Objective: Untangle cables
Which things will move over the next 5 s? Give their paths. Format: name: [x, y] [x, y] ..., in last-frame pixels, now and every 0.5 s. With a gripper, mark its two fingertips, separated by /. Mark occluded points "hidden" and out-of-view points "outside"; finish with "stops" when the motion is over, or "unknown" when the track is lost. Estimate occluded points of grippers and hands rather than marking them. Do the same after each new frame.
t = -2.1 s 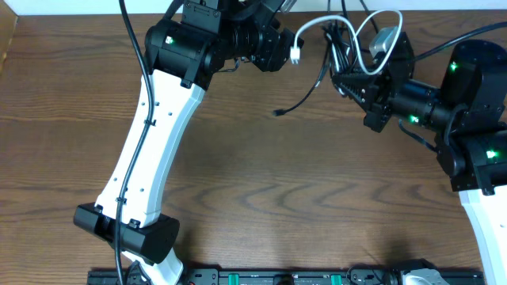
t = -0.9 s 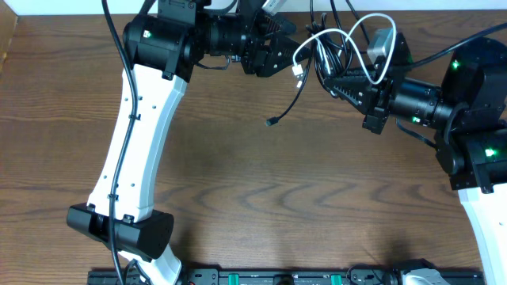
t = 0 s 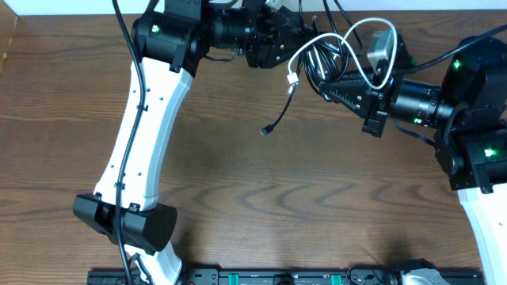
white cable: [338, 52] [334, 51] [338, 49] [349, 47] [338, 51] [337, 50] [335, 51] [332, 51] [333, 49] [327, 44] [294, 37]
thick black cable: [322, 57] [323, 55] [337, 54] [349, 54] [333, 57] [333, 56] [333, 54] [332, 55] [331, 55] [323, 52] [306, 49]
thin black cable: [326, 55] [327, 52] [339, 51] [352, 52] [337, 53] [336, 53] [337, 52] [336, 53] [335, 53] [327, 50] [300, 45]
robot's left gripper: [303, 24]/[311, 43] [304, 29]/[305, 32] [245, 5]/[247, 6] [232, 3]/[236, 5] [270, 17]/[273, 21] [317, 42]/[319, 47] [320, 38]/[326, 50] [312, 30]/[324, 47] [317, 32]/[320, 36] [308, 28]/[309, 30] [250, 9]/[252, 10]
robot's right gripper: [323, 84]/[323, 84] [324, 81]/[324, 81] [344, 72]/[344, 72] [349, 71]/[349, 71] [337, 76]/[337, 76] [335, 77]/[335, 77] [332, 78]/[332, 78] [332, 79]/[332, 79] [329, 81]/[329, 81] [332, 75]/[332, 75] [343, 69]/[343, 69]

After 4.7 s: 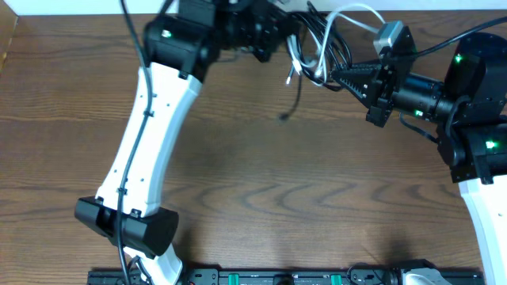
white cable: [323, 43] [280, 34] [228, 26] [155, 19] [184, 24] [249, 35] [280, 45] [299, 52] [309, 52] [289, 43] [231, 38]
thick black cable: [318, 51] [300, 48] [261, 42] [159, 29] [188, 35] [263, 45] [292, 50] [307, 54] [315, 55] [300, 43] [242, 38]
thin black cable: [322, 49] [289, 43] [246, 35] [163, 30] [193, 49] [256, 78] [273, 89] [282, 92] [287, 92] [285, 84] [259, 77]
robot's left gripper: [292, 21]/[294, 22] [231, 5]/[232, 6] outside outside outside outside/[227, 0] [274, 19]/[275, 20] [284, 23]/[286, 24] [293, 27]/[294, 28] [254, 11]/[255, 11] outside
robot's right gripper: [335, 73]/[335, 73] [353, 65]/[353, 65] [371, 58]/[371, 58] [459, 54]/[459, 54] [439, 67]/[458, 68] [361, 76]/[380, 66] [344, 81]/[357, 62] [326, 85]/[338, 62] [333, 67]/[333, 67] [361, 54]/[361, 54] [438, 57]/[438, 57]

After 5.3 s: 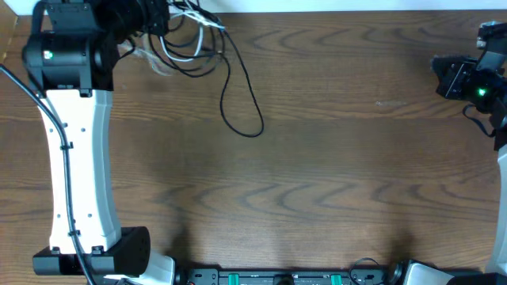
white cable: [181, 38] [240, 58] [279, 68] [286, 68] [289, 73] [291, 74] [293, 66] [312, 55] [343, 45] [370, 60] [396, 74]
thick black cable: [189, 43] [243, 54] [279, 63] [285, 67] [287, 68] [289, 69] [287, 65] [278, 50] [257, 38] [247, 38] [237, 38]
thin black cable: [226, 78] [251, 85] [268, 90] [272, 92] [274, 93] [274, 93] [271, 91] [276, 78] [272, 67] [268, 68] [264, 68]
robot's left gripper: outside [243, 6]/[245, 7] [277, 20]/[278, 21] [281, 23]/[283, 24] [288, 26]/[290, 27] [291, 27]/[292, 28] [284, 24]/[285, 25] [248, 10]/[250, 11] outside/[210, 1] outside outside
robot's right gripper: [434, 61]/[434, 61] [405, 62]/[407, 62] [328, 80]/[340, 69] [316, 87]/[328, 68] [312, 89]/[325, 69] [303, 83]/[314, 69] [323, 62]/[323, 62] [374, 55]/[374, 55] [433, 66]/[433, 66] [481, 82]/[481, 82] [505, 90]/[505, 90]

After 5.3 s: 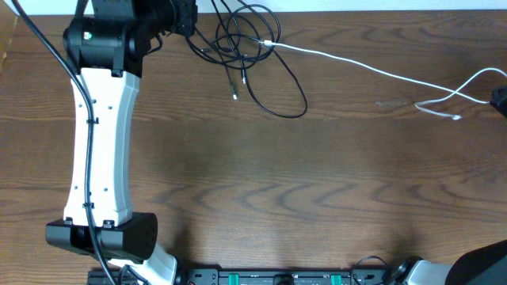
white cable: [412, 83] [423, 89] [467, 117] [477, 136] [379, 95] [373, 100] [359, 91] [355, 89] stops
thick black cable: [231, 38] [227, 37] [189, 36] [194, 46] [231, 48] [240, 49] [243, 50] [262, 58] [275, 63] stops
thin black cable: [261, 68] [257, 67] [226, 65] [226, 73] [246, 78] [251, 78] [252, 79] [263, 83] [271, 86] stops
robot's left gripper: outside outside outside outside outside [215, 0]/[217, 1] [217, 1]/[219, 1] [246, 11]/[248, 12] [269, 21]/[271, 22] stops
robot's right gripper: [502, 89]/[502, 89] outside outside [468, 79]/[468, 79] [385, 66]/[385, 66] [355, 78]/[355, 78] [340, 78]/[375, 81] [300, 76]/[331, 68] [286, 81]/[308, 73] [286, 81]/[309, 72] [277, 77]/[293, 70]

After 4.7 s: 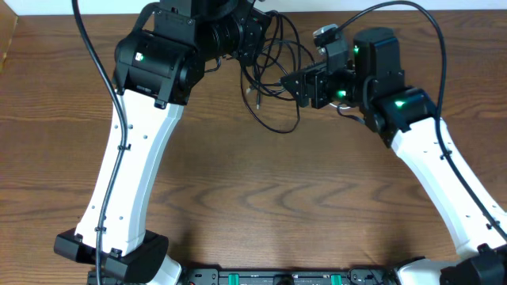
thick black cable: [276, 60] [276, 61] [276, 55] [299, 44] [317, 41] [289, 46] [301, 52] [283, 63] [269, 77] [252, 109] [245, 120]
thin black cable: [270, 85] [271, 85] [271, 84] [294, 79] [311, 84] [206, 82] [206, 81] [206, 82] [204, 88] [194, 108] [194, 108]
robot's left gripper: [266, 18]/[268, 20] [268, 20]/[270, 21] [258, 16]/[260, 17] [249, 13]/[251, 14] outside outside outside outside outside/[205, 1] outside/[206, 2] outside/[219, 5]
robot's right gripper: [282, 80]/[305, 71] [284, 75]/[287, 74] [291, 68]/[291, 68] [344, 53]/[344, 53] [384, 56]/[384, 56] [436, 64]/[436, 64] [445, 72]/[445, 72] [380, 75]/[380, 75] [369, 78]/[369, 78] [367, 78]/[367, 78] [334, 89]/[346, 87]

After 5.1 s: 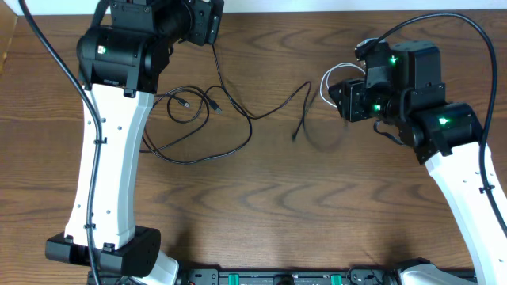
white cable: [355, 89] [355, 89] [355, 89] [355, 89] [355, 89] [355, 89] [355, 88] [355, 87] [344, 78] [321, 63] [286, 55]
thick black cable: [244, 123] [265, 131] stops
robot's right gripper: [330, 90]/[347, 87] [323, 94]/[341, 92] [321, 94]/[340, 92] [321, 89]/[342, 87] [313, 68]/[333, 66] [318, 74]/[338, 73] [318, 80]/[337, 80] [323, 81]/[328, 82] [306, 75]/[306, 75] [308, 36]/[308, 36] [340, 14]/[340, 14]

